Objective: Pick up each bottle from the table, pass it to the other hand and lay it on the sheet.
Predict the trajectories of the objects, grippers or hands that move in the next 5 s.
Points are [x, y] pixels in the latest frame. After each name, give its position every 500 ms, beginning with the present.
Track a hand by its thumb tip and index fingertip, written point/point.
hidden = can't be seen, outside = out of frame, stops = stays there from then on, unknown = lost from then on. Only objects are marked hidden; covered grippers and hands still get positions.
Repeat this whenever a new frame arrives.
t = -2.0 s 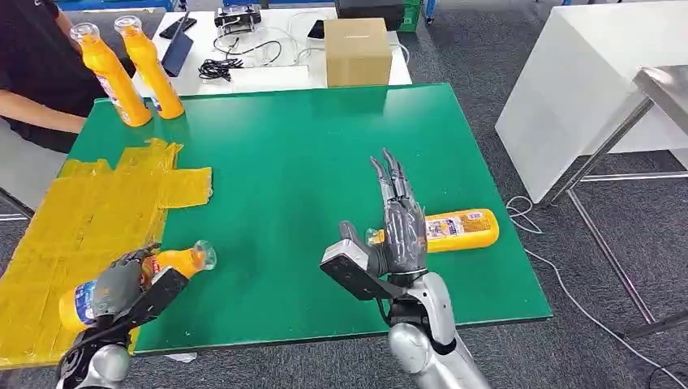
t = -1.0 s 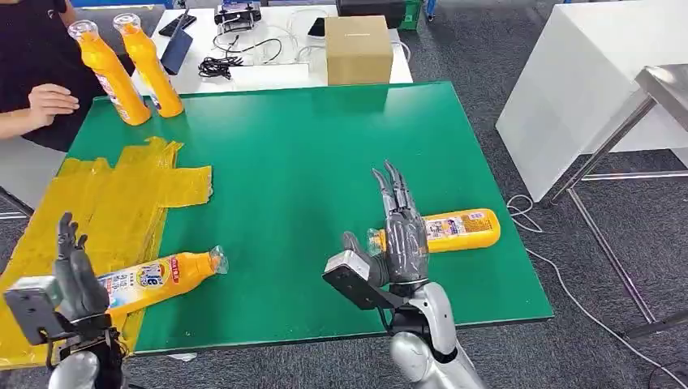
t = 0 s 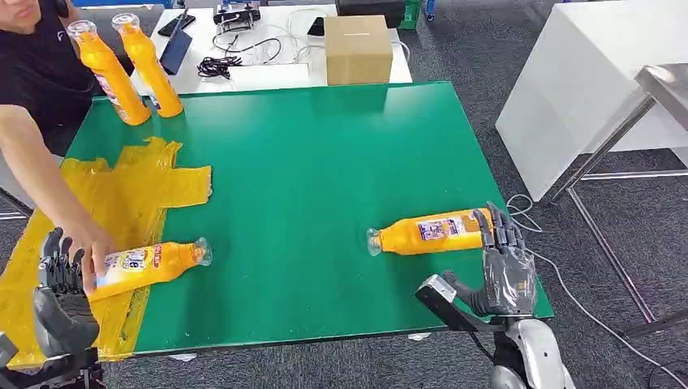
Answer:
orange juice bottle: [140, 269] [75, 170] [67, 89] stops
orange juice bottle: [436, 232] [436, 232] [436, 232] [436, 232] [436, 231] [432, 226] [430, 223] [416, 217] [355, 194] [335, 191] [274, 202]
left robot hand: [79, 294]/[81, 249] [78, 292]/[85, 247] [76, 283]/[88, 237] [78, 277]/[91, 229] [78, 274]/[92, 226] [79, 272]/[94, 224] [79, 271]/[94, 224] [89, 275]/[106, 228] [137, 292]/[156, 245] [190, 303]/[184, 249] [209, 289]/[186, 232]
right robot hand: [445, 273]/[476, 211] [500, 267]/[528, 203] [487, 251]/[508, 196] [465, 247]/[481, 193] [451, 245]/[462, 202] [451, 241]/[455, 204] [451, 239]/[454, 204] [434, 237]/[439, 202] [364, 230]/[378, 189] [341, 225]/[359, 177] [294, 239]/[304, 189]
human hand: [114, 248]/[103, 273] [64, 165]/[58, 198] [73, 105]/[85, 129] outside outside outside outside outside outside outside outside

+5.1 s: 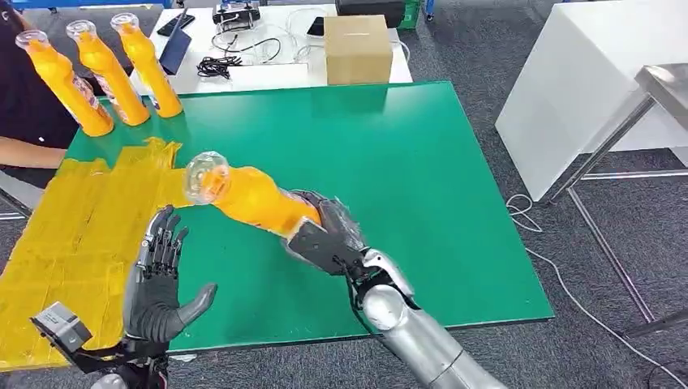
orange juice bottle: [261, 204] [209, 235] [186, 260] [177, 260] [167, 262] [165, 262] [165, 263] [165, 263] [138, 264] [117, 276] [135, 292]
left robot hand: [213, 286]/[186, 229] [206, 280]/[186, 222] [203, 278]/[189, 222] [200, 277]/[185, 220] [194, 277]/[182, 217] [193, 276]/[182, 222] [193, 275]/[183, 228] [193, 274]/[184, 234] [177, 267]/[144, 227] [166, 285]/[153, 243] [180, 303]/[179, 264]
right robot hand: [285, 242]/[294, 191] [253, 259]/[254, 214] [239, 279]/[235, 227] [231, 281]/[226, 228] [220, 283]/[215, 229] [217, 287]/[212, 227] [216, 291]/[211, 225] [215, 296]/[210, 224] [264, 274]/[282, 208] [318, 248]/[335, 185] [332, 242]/[346, 178]

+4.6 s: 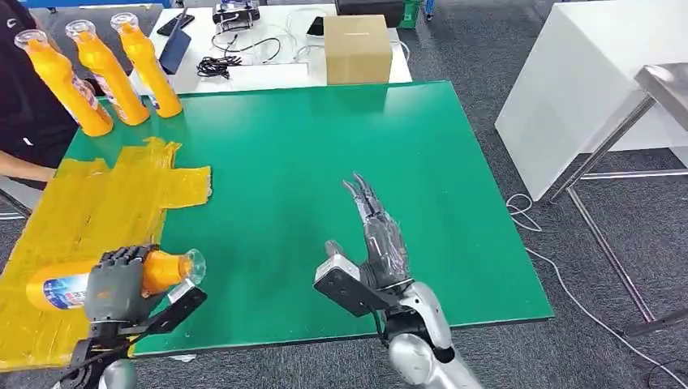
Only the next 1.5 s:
orange juice bottle: [113, 279] [141, 296] [158, 259] [169, 237]
left robot hand: [163, 290]/[157, 247] [184, 306]/[185, 269] [188, 285]/[159, 240] [190, 273]/[143, 224]

